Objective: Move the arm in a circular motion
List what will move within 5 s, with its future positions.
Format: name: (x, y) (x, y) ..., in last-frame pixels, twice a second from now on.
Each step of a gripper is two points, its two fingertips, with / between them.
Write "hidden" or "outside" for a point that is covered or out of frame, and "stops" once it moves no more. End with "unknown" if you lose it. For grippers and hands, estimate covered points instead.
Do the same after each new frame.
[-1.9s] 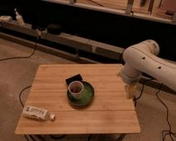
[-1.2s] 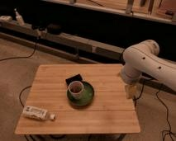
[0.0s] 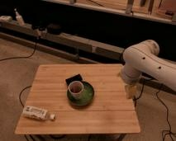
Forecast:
robot's right gripper: (129, 98)/(120, 78) (132, 95)/(125, 76) (134, 83)/(126, 66) (125, 77)/(116, 62) (109, 74)/(97, 63) (95, 86)/(79, 75) (110, 100)/(91, 88) (130, 101)/(114, 85) (139, 90)/(129, 74) (127, 78)/(117, 65) (106, 78)/(94, 67)

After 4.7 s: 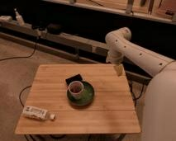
robot's right gripper: (119, 77)/(108, 64) (101, 83)/(87, 71) (103, 97)/(85, 86) (123, 100)/(106, 86) (137, 91)/(123, 75) (127, 79)/(116, 65) (110, 74)/(99, 62) (96, 90)/(79, 80) (112, 106)/(91, 96) (137, 99)/(119, 84) (136, 86)/(123, 72)

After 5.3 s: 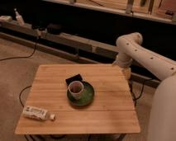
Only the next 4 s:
robot's right gripper: (125, 80)/(113, 68) (106, 80)/(91, 71) (103, 104)/(82, 98) (121, 109)/(101, 96) (142, 93)/(127, 78) (129, 80)/(118, 67) (114, 76)/(103, 65) (100, 88)/(83, 79) (111, 104)/(91, 95)

